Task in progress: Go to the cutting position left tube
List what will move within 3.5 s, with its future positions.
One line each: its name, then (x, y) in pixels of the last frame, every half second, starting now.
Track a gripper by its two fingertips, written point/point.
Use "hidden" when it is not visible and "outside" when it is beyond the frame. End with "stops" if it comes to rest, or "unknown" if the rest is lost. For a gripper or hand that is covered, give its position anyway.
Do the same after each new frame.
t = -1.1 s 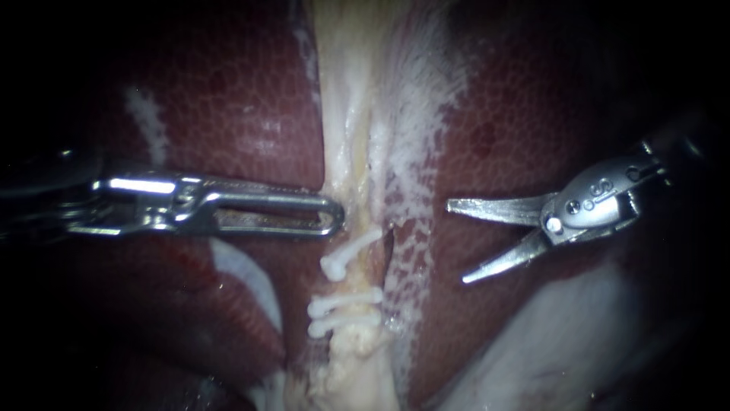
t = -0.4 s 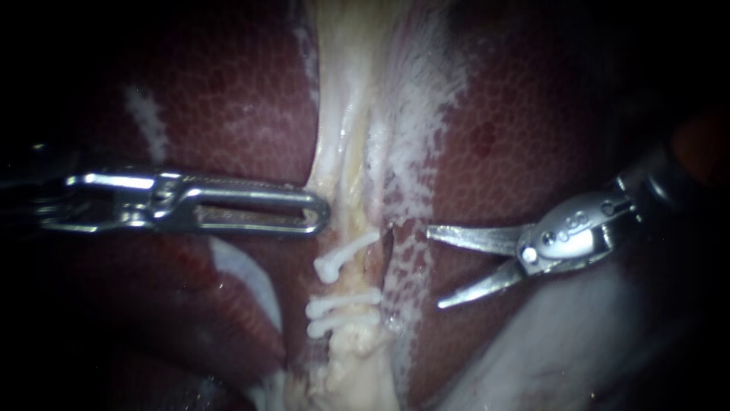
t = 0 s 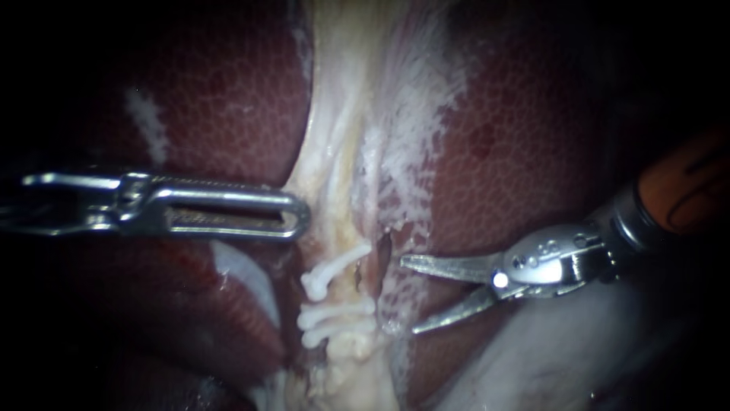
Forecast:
pale duct with white clips: (339, 245) (327, 250) (325, 252) stops
left gripper: (308, 217)/(305, 211) (289, 218)/(285, 211) stops
right gripper: (400, 261)/(413, 330) (375, 271)/(387, 339) (343, 274)/(356, 338) (339, 274)/(335, 333) (326, 278)/(315, 336) (312, 284)/(299, 337) (306, 289)/(292, 334) (306, 290)/(291, 332)

